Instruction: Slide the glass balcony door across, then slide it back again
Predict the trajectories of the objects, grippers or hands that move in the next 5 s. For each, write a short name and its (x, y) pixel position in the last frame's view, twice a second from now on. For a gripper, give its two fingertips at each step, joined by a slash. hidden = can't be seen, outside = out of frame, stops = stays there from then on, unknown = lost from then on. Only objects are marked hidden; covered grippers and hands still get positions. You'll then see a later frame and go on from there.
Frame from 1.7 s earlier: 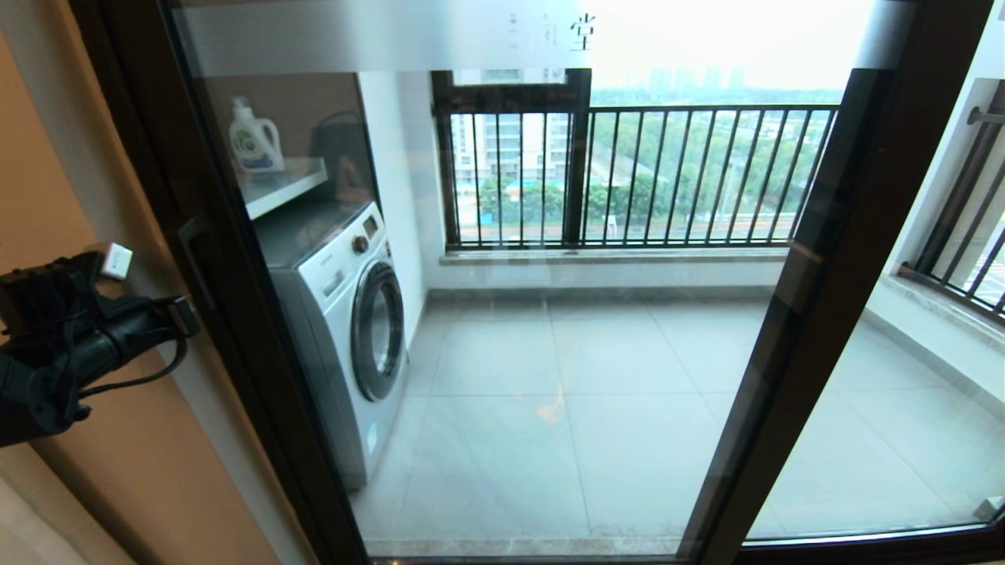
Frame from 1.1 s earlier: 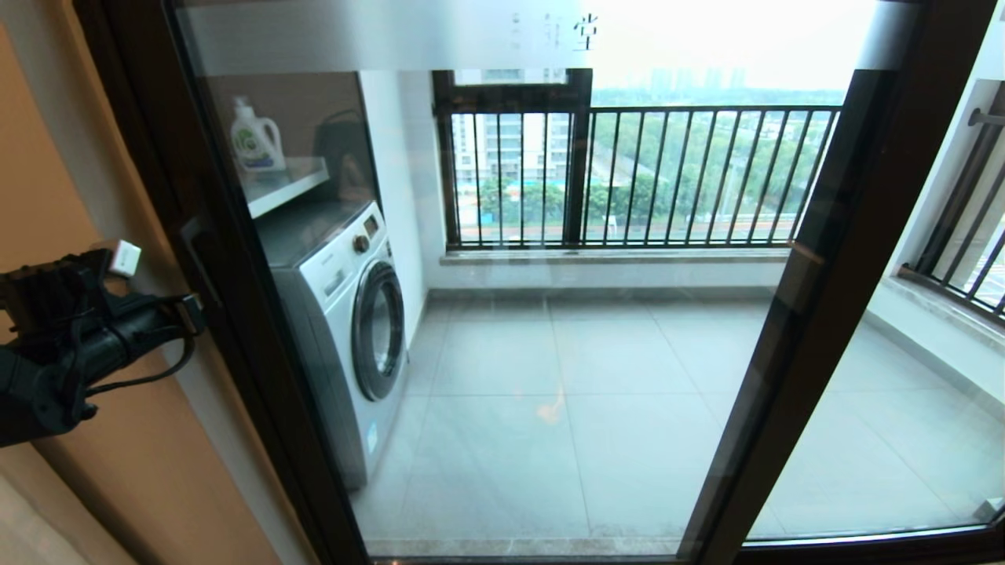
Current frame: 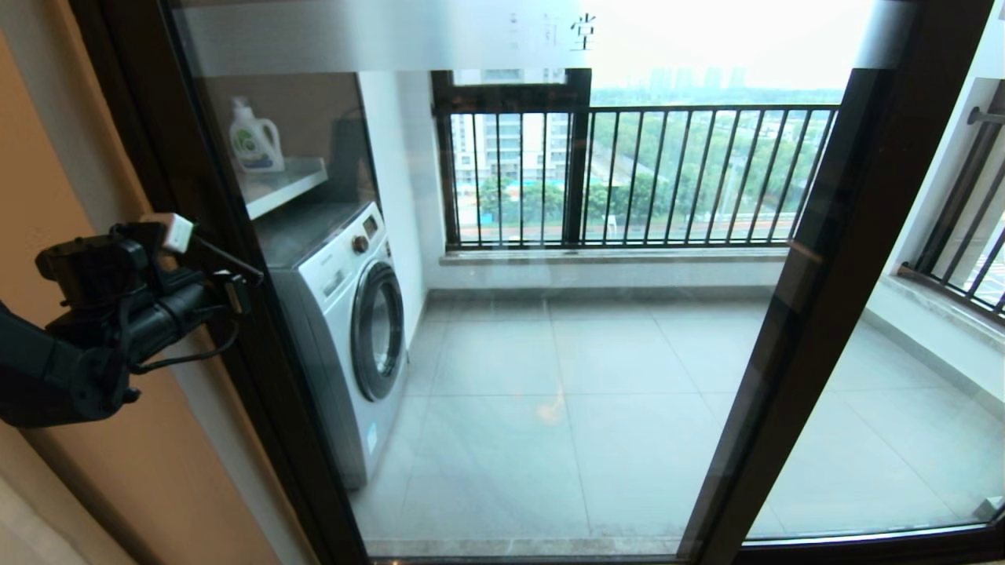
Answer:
robot's left gripper: (254, 259)/(256, 259) (258, 244)/(260, 244) (251, 233)/(254, 233) (253, 242)/(255, 242) (223, 265)/(226, 265) (167, 240)/(169, 240) (146, 179)/(148, 179) (230, 168)/(232, 168) (264, 223)/(266, 222) (266, 260)/(268, 259) (251, 273)/(253, 273)

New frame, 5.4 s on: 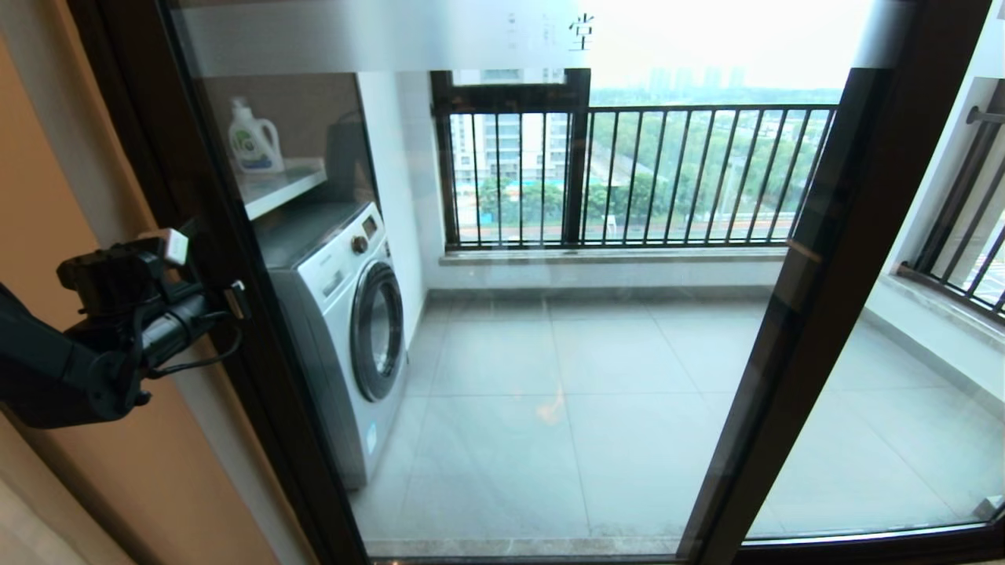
robot's left gripper: (235, 274)/(237, 274) (214, 276)/(216, 276) (217, 285)/(220, 285) (177, 260)/(180, 260) (176, 244)/(178, 244) (174, 222)/(176, 222) (223, 230)/(225, 230) (229, 230)/(232, 230) stops

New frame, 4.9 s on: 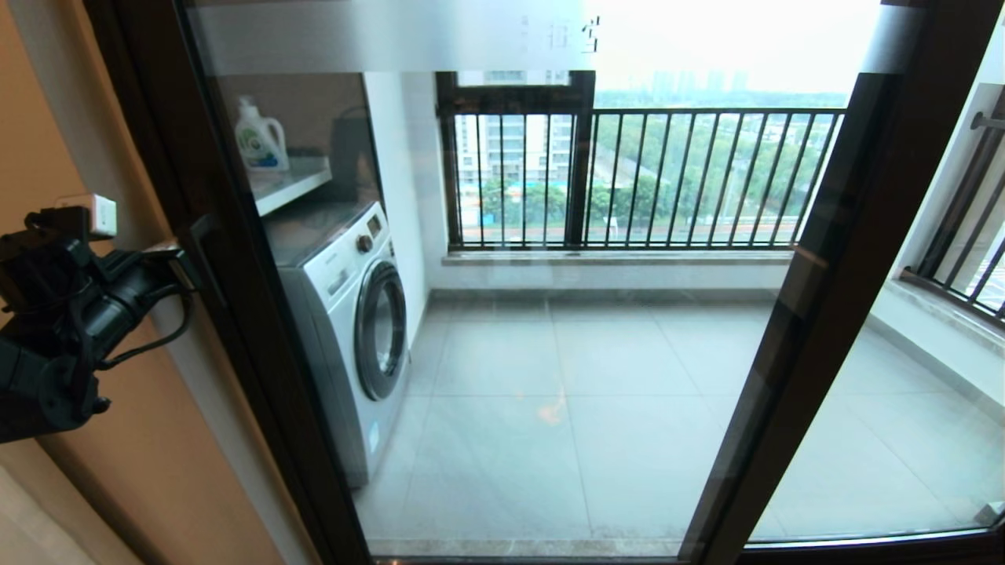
black-framed sliding glass door: (556, 264) (585, 266) (639, 268) (680, 270) (697, 272) (715, 274) (726, 275) stops
robot's left gripper: (231, 230)/(234, 230) (265, 232)/(268, 232) (301, 233)/(304, 233) (305, 233)/(307, 233) (252, 262)/(254, 262) (175, 349)/(178, 349) (153, 352)/(156, 352) outside outside outside outside

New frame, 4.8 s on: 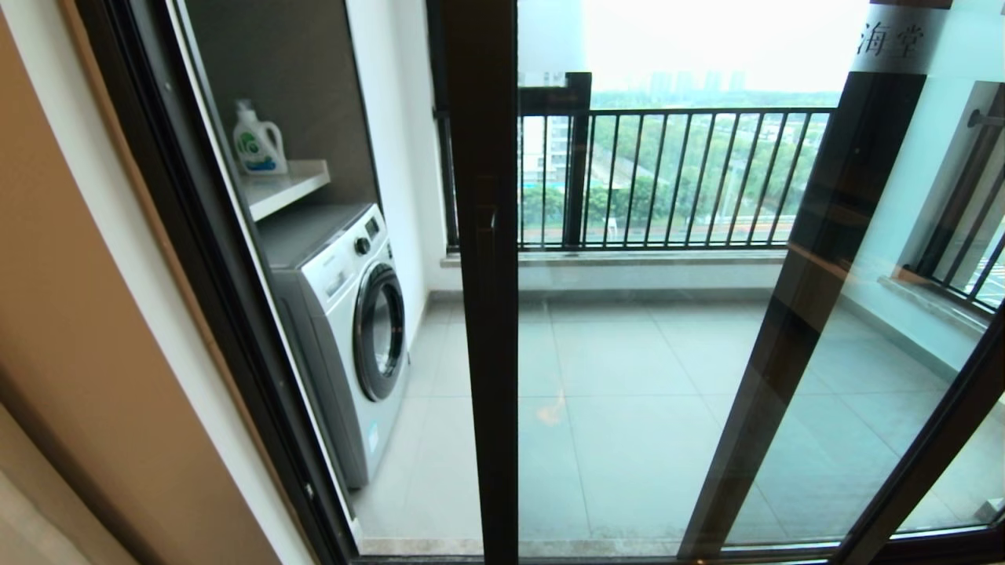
robot's right gripper: outside outside outside outside outside (961, 351)/(964, 351) (641, 206)/(644, 205) (499, 245)/(501, 244) (453, 231)/(456, 230) (457, 229)/(460, 229) (474, 231)/(477, 231)

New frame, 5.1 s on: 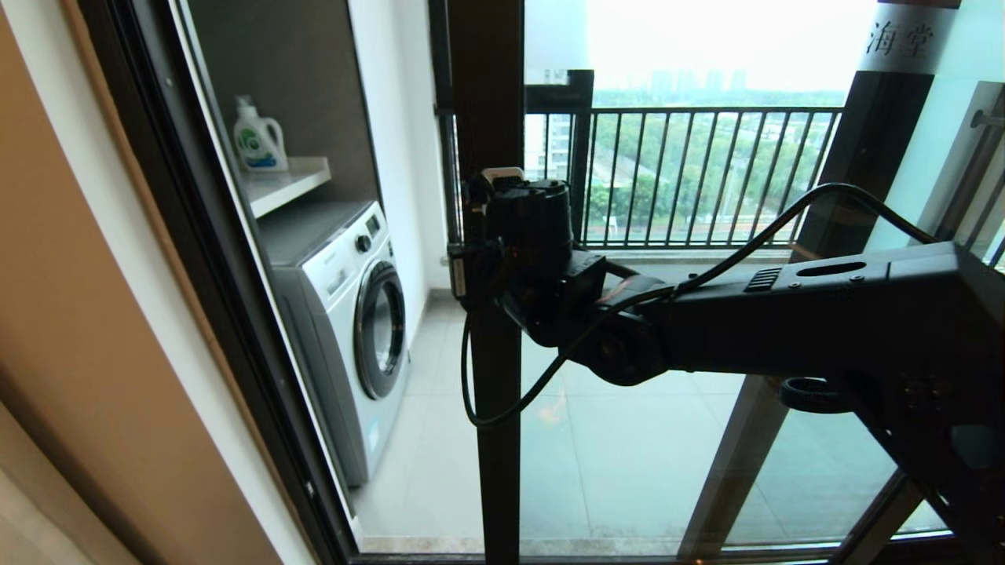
black-framed sliding glass door: (730, 275) (743, 276) (756, 278) (772, 282) (787, 285) (802, 288) (813, 291) (820, 293) stops
robot's right gripper: (479, 233)/(482, 233) (499, 225)/(501, 225) (521, 228)/(523, 228) (553, 228)/(555, 227) (586, 223)/(588, 223) (616, 226)/(618, 226) (654, 227)/(656, 227) (685, 241)/(687, 241) (701, 239)/(703, 239) (652, 224)/(654, 224) (660, 221)/(662, 221)

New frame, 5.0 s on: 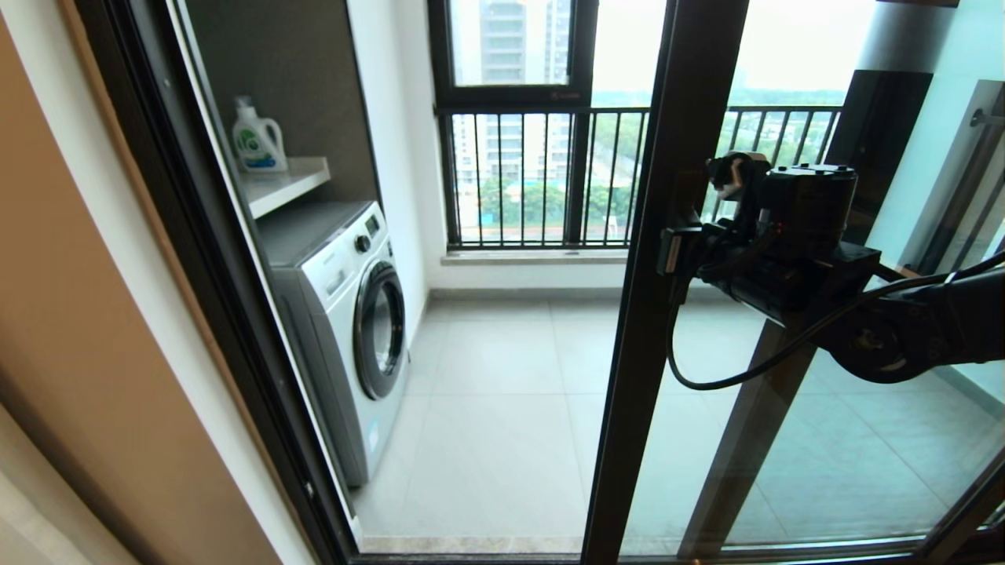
black-framed sliding glass door: (821, 293) (829, 295) (846, 300) (856, 302) (866, 304) (867, 304) stops
robot's right gripper: (660, 221)/(662, 221) (695, 228)/(697, 228) (727, 226)/(729, 226) (753, 219)/(755, 219) (790, 224)/(793, 225) (828, 229)/(831, 229) (819, 225)/(822, 225) (780, 213)/(782, 214) (762, 208)/(764, 208) (793, 216)/(796, 216) (798, 213)/(801, 214)

